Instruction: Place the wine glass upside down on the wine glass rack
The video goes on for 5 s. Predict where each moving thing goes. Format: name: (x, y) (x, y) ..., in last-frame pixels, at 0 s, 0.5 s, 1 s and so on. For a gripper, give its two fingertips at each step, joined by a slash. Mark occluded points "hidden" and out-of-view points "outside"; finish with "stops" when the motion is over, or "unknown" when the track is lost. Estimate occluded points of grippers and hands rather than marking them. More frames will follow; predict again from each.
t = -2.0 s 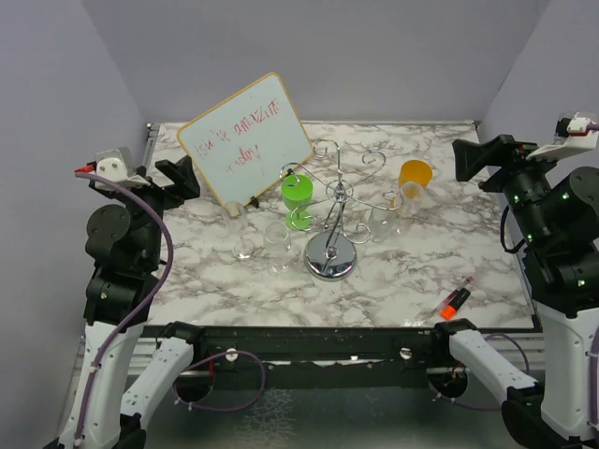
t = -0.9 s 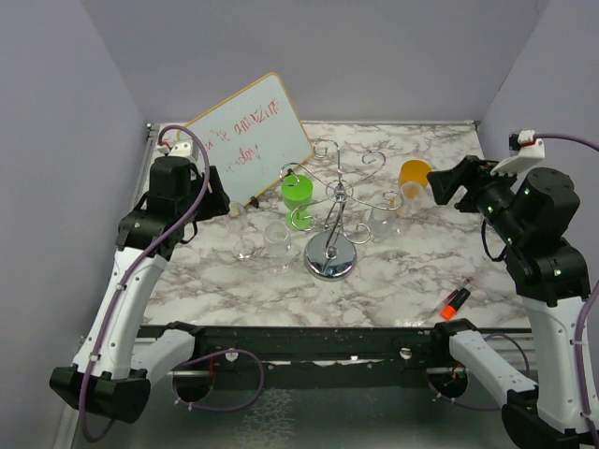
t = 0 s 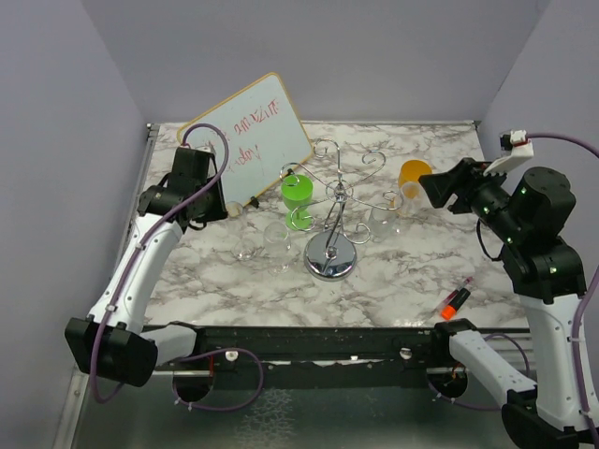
clear champagne flute: (238, 230) (232, 213) (213, 148) (255, 77) (352, 63) (405, 85) (447, 102) (447, 102) (447, 107) (451, 113) (479, 156)
robot's left gripper: (218, 213)/(225, 212) (220, 207)/(220, 207) (187, 153)/(187, 153) (199, 67)/(199, 67) (347, 80)/(347, 80) (390, 101)/(390, 101) (389, 110)/(389, 110) (390, 110)/(390, 110) (390, 117)/(392, 117) (341, 145)/(359, 158) (299, 156)/(330, 176)
robot's right gripper: (422, 176)/(442, 176) (417, 173)/(432, 173) (416, 140)/(432, 140) (425, 130)/(434, 129) (434, 123)/(430, 127) (475, 106)/(460, 111) (481, 94)/(467, 98) (471, 85)/(459, 92) (458, 88)/(458, 88) (467, 91)/(466, 92) (485, 132)/(487, 133)

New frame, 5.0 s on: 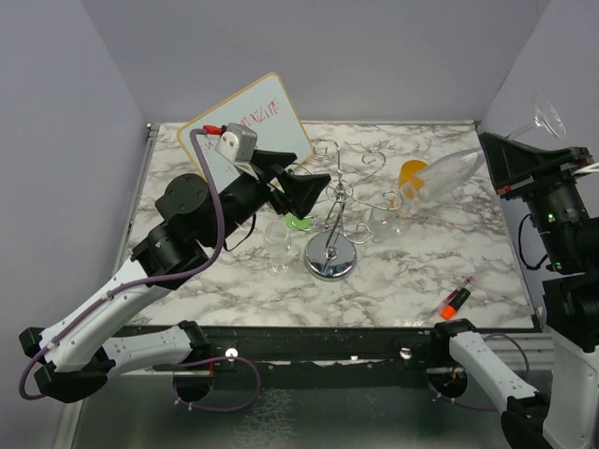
clear champagne flute: (479, 156) (415, 226) (395, 243) (394, 238) (393, 233) (390, 230) (384, 231) (375, 235) (364, 240) (358, 248) (357, 253)
robot's left gripper: (299, 156)/(330, 175) (298, 168)/(332, 188) (296, 169)/(329, 188) (301, 171)/(333, 188) (305, 174)/(338, 187) (305, 174)/(339, 186) (309, 172)/(344, 184) stops
robot's right gripper: (485, 132)/(487, 132) (408, 212)/(409, 211) (386, 232)/(387, 230) (386, 227)/(387, 225) (386, 222)/(387, 220) (384, 215)/(385, 213) (373, 220)/(374, 219) (365, 226)/(366, 225) (354, 232)/(355, 230) (347, 243)/(348, 241) (346, 249)/(347, 247)

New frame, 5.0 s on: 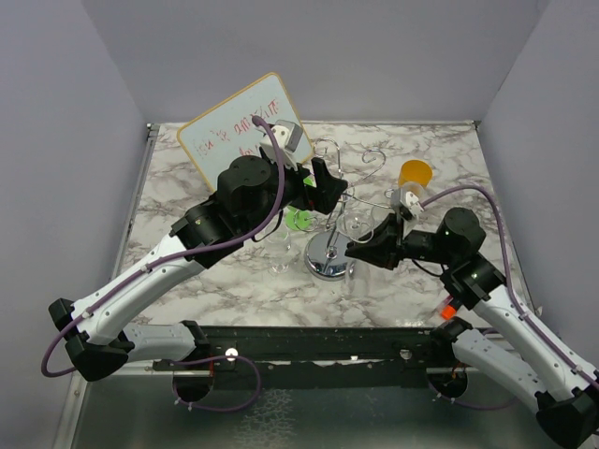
clear wine glass: (278, 246) (278, 246) (278, 246) (278, 246) (278, 246) (278, 246) (278, 246) (278, 246) (281, 245) (272, 229) (225, 165)
robot's left gripper: (312, 172)/(346, 183) (309, 170)/(344, 181) (300, 168)/(335, 180) (252, 168)/(291, 177) (224, 197)/(262, 198) (244, 225)/(280, 226) (254, 228)/(272, 227) (262, 228)/(273, 228) (266, 230)/(271, 231) (255, 229)/(255, 229) (204, 165)/(204, 165)
robot's right gripper: (346, 250)/(347, 247) (353, 250)/(353, 247) (355, 241)/(358, 235) (364, 253)/(375, 234) (401, 253)/(416, 233) (416, 200)/(435, 194) (402, 184)/(424, 183) (406, 175)/(428, 173) (405, 172)/(427, 170) (397, 163)/(418, 161) (368, 151)/(387, 149)

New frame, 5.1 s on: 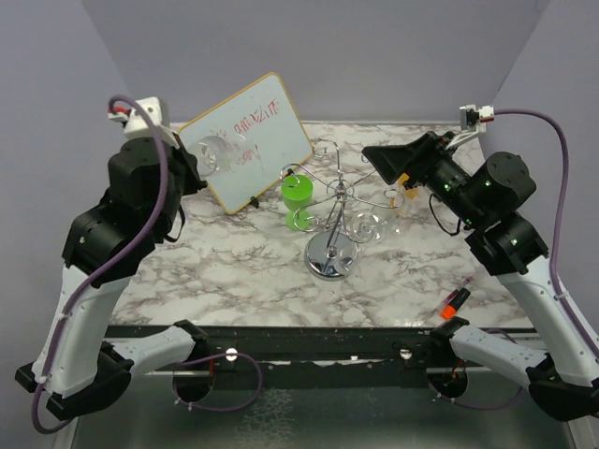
clear wine glass: (217, 153) (223, 91) (303, 73) (332, 81) (344, 87) (331, 84) (332, 90) (328, 93) (327, 105) (312, 135) (307, 167)
robot's left gripper: (194, 158)/(194, 158) (192, 107)/(192, 107) (269, 90)/(269, 90) (293, 92)/(293, 92) (302, 96)/(302, 96) (292, 96)/(292, 96) (295, 103)/(295, 103) (290, 109)/(290, 109) (262, 141)/(282, 148) (248, 133)/(276, 150) (298, 152)/(322, 170)
robot's right gripper: (366, 149)/(384, 147) (354, 121)/(363, 123) (360, 98)/(355, 107) (373, 75)/(365, 90) (371, 78)/(367, 82) (374, 76)/(366, 84) (370, 63)/(363, 70) (359, 64)/(359, 64) (362, 70)/(362, 70) (330, 95)/(330, 95) (313, 132)/(313, 131)

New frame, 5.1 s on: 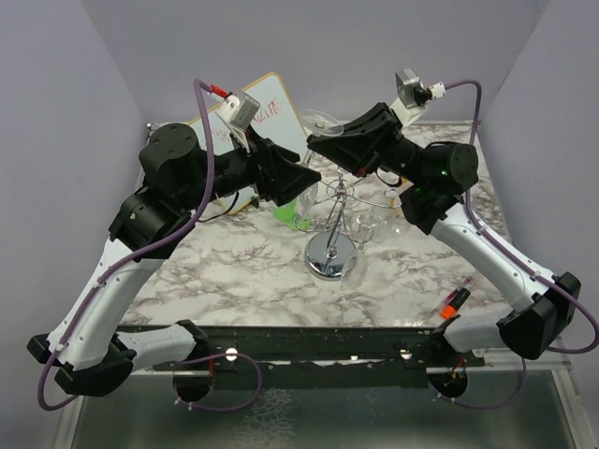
clear wine glass: (305, 175) (298, 191) (295, 198) (288, 202) (282, 207) (276, 213) (289, 214) (290, 213) (290, 206) (290, 200) (285, 194)
robot's left gripper: (300, 156)/(319, 172) (309, 174)/(313, 178) (313, 184)/(313, 185) (266, 164)/(267, 164) (259, 196)/(260, 196) (281, 203)/(282, 203) (299, 202)/(300, 202) (305, 199)/(305, 199) (303, 193)/(303, 193) (302, 187)/(302, 187) (293, 183)/(293, 183)
robot's right gripper: (309, 141)/(309, 141) (301, 160)/(300, 159) (300, 169)/(299, 167) (317, 175)/(313, 151) (329, 175)/(330, 151) (345, 178)/(346, 152) (355, 179)/(358, 153) (358, 180)/(360, 153) (354, 184)/(356, 158) (358, 185)/(360, 159) (359, 188)/(359, 161)

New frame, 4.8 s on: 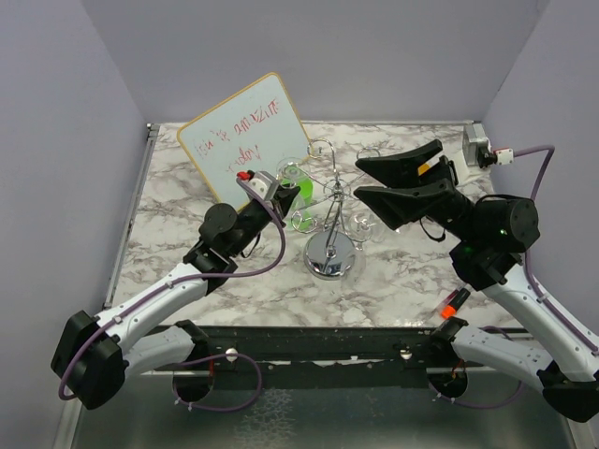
orange plastic goblet: (411, 182) (411, 182) (411, 182) (411, 182) (411, 182) (411, 182) (411, 182) (411, 182) (411, 182) (412, 184) (421, 158)
robot's left gripper: (298, 185)/(298, 185) (289, 180)/(290, 180) (284, 191)/(284, 191) (290, 193)/(295, 197) (270, 196)/(292, 209) (239, 216)/(267, 219) (217, 203)/(250, 213) (231, 180)/(265, 193) (251, 159)/(283, 177) (268, 151)/(299, 169) (293, 136)/(321, 149)
robot's right gripper: (358, 188)/(359, 161) (359, 188)/(359, 161) (358, 188)/(359, 161) (356, 187)/(357, 161) (355, 170)/(362, 152) (406, 136)/(426, 138) (404, 142)/(435, 150) (413, 149)/(438, 155) (424, 170)/(442, 174) (432, 180)/(432, 180) (450, 147)/(450, 147)

